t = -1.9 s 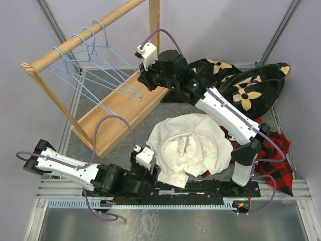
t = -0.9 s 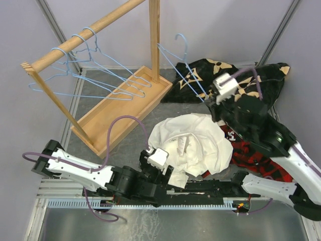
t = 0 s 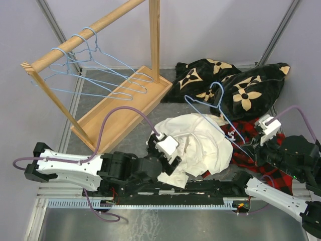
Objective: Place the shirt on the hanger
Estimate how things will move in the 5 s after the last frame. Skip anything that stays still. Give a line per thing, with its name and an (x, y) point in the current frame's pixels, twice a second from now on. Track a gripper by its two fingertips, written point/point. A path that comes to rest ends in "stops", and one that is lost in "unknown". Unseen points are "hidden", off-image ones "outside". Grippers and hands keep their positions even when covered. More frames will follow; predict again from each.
light blue wire hanger: (219, 116) (200, 136) (195, 149) (191, 154) (190, 151) (194, 150) (195, 151) (210, 140) (226, 133) (231, 133) (231, 133)
robot's left gripper: (165, 142)/(180, 156) (158, 135)/(171, 152) (160, 136)/(170, 154) (161, 142)/(164, 147) (161, 147)/(161, 147) (165, 147)/(165, 147) (165, 147)/(166, 147) (157, 136)/(170, 150) (158, 147)/(172, 153) (158, 157)/(171, 158) (160, 157)/(173, 156)
robot's right gripper: (240, 144)/(240, 144) (225, 155)/(225, 155) (220, 168)/(220, 168) (220, 170)/(220, 170) (214, 165)/(215, 156) (206, 161)/(209, 152) (207, 153)/(207, 153) (220, 147)/(220, 147) (237, 137)/(237, 137) (241, 138)/(241, 138) (239, 139)/(239, 139)

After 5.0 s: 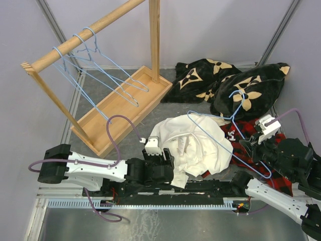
light blue wire hanger: (231, 134) (229, 134) (228, 136) (221, 144) (215, 141) (214, 136) (202, 137) (194, 136) (187, 136) (180, 127) (182, 130)
white shirt: (190, 147) (190, 147) (190, 147) (190, 146) (188, 146) (185, 143) (182, 142) (181, 142) (177, 143) (171, 144) (170, 144)
robot's left gripper: (160, 157)/(173, 156) (164, 159)/(172, 157) (163, 153)/(163, 153) (157, 146)/(158, 146) (165, 145)/(165, 145) (180, 126)/(181, 126) (177, 124)/(177, 124) (174, 128)/(174, 129) (169, 127)/(170, 127) (163, 129)/(163, 129) (158, 127)/(158, 127)
robot's right gripper: (239, 139)/(239, 139) (237, 141)/(237, 141) (238, 141)/(238, 141) (239, 146)/(239, 146) (223, 148)/(223, 148) (224, 138)/(224, 138) (210, 142)/(210, 142) (200, 138)/(200, 138) (196, 142)/(196, 142) (185, 134)/(185, 134) (189, 134)/(189, 134)

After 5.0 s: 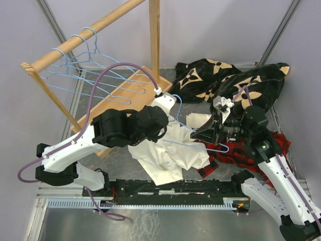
light blue wire hanger: (183, 130) (184, 124) (207, 103) (246, 79) (238, 108) (214, 144) (206, 145) (223, 135) (224, 132) (214, 132) (204, 129)
white shirt: (170, 144) (170, 141) (175, 128) (197, 102) (198, 110) (192, 119) (190, 119) stops
robot's left gripper: (158, 126)/(158, 127) (169, 124)/(169, 124) (180, 111)/(180, 111) (190, 73)/(190, 73) (176, 104)/(176, 104) (162, 105)/(162, 105) (161, 109)/(161, 109) (158, 110)/(158, 110) (158, 112)/(158, 112) (158, 115)/(158, 115) (162, 118)/(162, 118)
robot's right gripper: (190, 135)/(190, 135) (189, 132)/(189, 132) (213, 110)/(213, 110) (267, 80)/(267, 80) (234, 118)/(234, 118) (224, 148)/(224, 148) (216, 147)/(216, 147) (234, 139)/(234, 139) (233, 132)/(233, 132) (220, 132)/(220, 132) (211, 133)/(211, 133)

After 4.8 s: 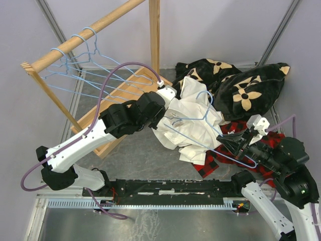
light blue wire hanger: (209, 131) (199, 126) (193, 121) (190, 114) (199, 108) (226, 104) (248, 108) (251, 120) (242, 124) (242, 119) (247, 113)
white shirt: (189, 120) (188, 120) (186, 121) (183, 123) (184, 117) (198, 107) (209, 104) (205, 109) (193, 112) (193, 112) (199, 110)
robot's left gripper: (158, 115)/(158, 116) (163, 117)/(163, 117) (167, 110)/(167, 110) (189, 123)/(189, 123) (174, 107)/(188, 120) (155, 97)/(173, 113) (166, 83)/(185, 97) (174, 70)/(174, 70) (173, 46)/(174, 47) (166, 52)/(183, 63) (157, 64)/(182, 76)
robot's right gripper: (217, 136)/(217, 136) (204, 131)/(204, 131) (195, 128)/(195, 128) (190, 121)/(190, 121) (206, 117)/(206, 117) (232, 113)/(232, 113) (257, 122)/(257, 122) (263, 132)/(263, 132) (244, 139)/(244, 139) (247, 132)/(247, 132) (256, 126)/(256, 126)

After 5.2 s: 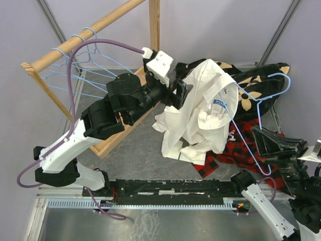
light blue wire hanger: (248, 110) (243, 110) (234, 111) (226, 110) (218, 109) (216, 110) (218, 116) (214, 129) (210, 141) (204, 147) (199, 147)
white shirt: (199, 110) (199, 113) (196, 117) (192, 116) (188, 114) (186, 112) (186, 115) (185, 126) (182, 136) (178, 142) (175, 148)
robot's left gripper: (174, 72)/(194, 86) (201, 89)/(219, 106) (206, 92)/(206, 92) (210, 92)/(210, 92) (220, 113)/(221, 114) (182, 95)/(198, 117) (160, 83)/(178, 108) (181, 96)/(191, 123) (181, 117)/(183, 129) (185, 140)/(185, 144) (191, 143)/(191, 144)
robot's right gripper: (253, 124)/(253, 124) (247, 123)/(247, 123) (237, 126)/(237, 126) (229, 125)/(229, 125) (223, 122)/(223, 122) (225, 124)/(225, 124) (226, 128)/(226, 128) (224, 140)/(224, 140) (223, 151)/(223, 151) (217, 151)/(217, 151) (215, 150)/(215, 148)

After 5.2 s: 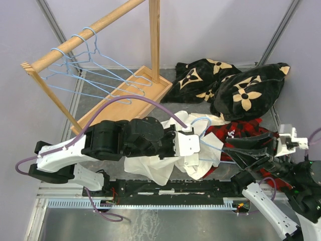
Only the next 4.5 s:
light blue wire hanger: (199, 146) (185, 124) (184, 115) (186, 112) (187, 110) (181, 111) (172, 115) (170, 118) (170, 120) (171, 122)
white shirt: (175, 149) (170, 147) (171, 146) (171, 146) (172, 146) (170, 146) stops
robot's left gripper: (187, 143)/(187, 143) (172, 126)/(173, 127) (172, 119)/(173, 119) (175, 118)/(175, 119) (176, 117)/(177, 117) (173, 116)/(174, 116) (161, 119)/(161, 119) (162, 125)/(162, 125) (164, 128)/(164, 128) (162, 131)/(162, 131)
robot's right gripper: (223, 145)/(226, 137) (230, 144)/(238, 140) (211, 132)/(218, 133) (203, 130)/(207, 131) (195, 132)/(198, 133) (193, 132)/(193, 132) (197, 120)/(197, 120) (204, 103)/(204, 103) (211, 102)/(211, 102) (210, 107)/(210, 107)

